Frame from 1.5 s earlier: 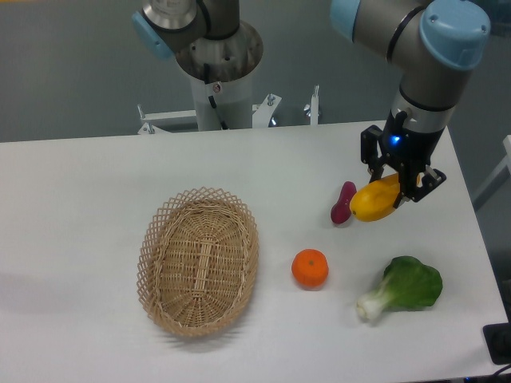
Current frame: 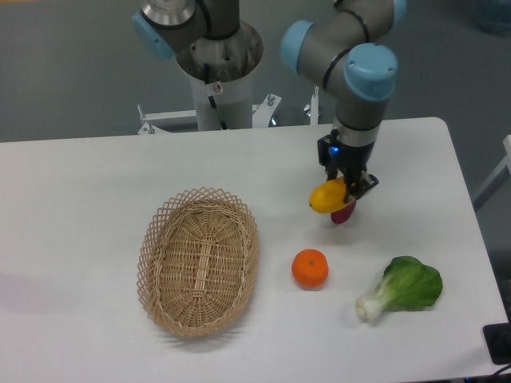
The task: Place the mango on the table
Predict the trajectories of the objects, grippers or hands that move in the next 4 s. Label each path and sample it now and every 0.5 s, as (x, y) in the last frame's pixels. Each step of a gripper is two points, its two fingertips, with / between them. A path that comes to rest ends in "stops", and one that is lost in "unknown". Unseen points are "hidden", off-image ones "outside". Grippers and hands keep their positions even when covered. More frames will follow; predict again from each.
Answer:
yellow mango: (338, 194) (311, 191) (296, 192) (291, 196) stops
gripper: (346, 199)/(333, 185) (313, 197)/(302, 183) (302, 195)/(292, 181) (303, 198)/(289, 178) (318, 204)/(295, 174) (359, 219)/(327, 189) (413, 219)/(371, 187) (455, 187)/(409, 156) (456, 180)/(412, 148)

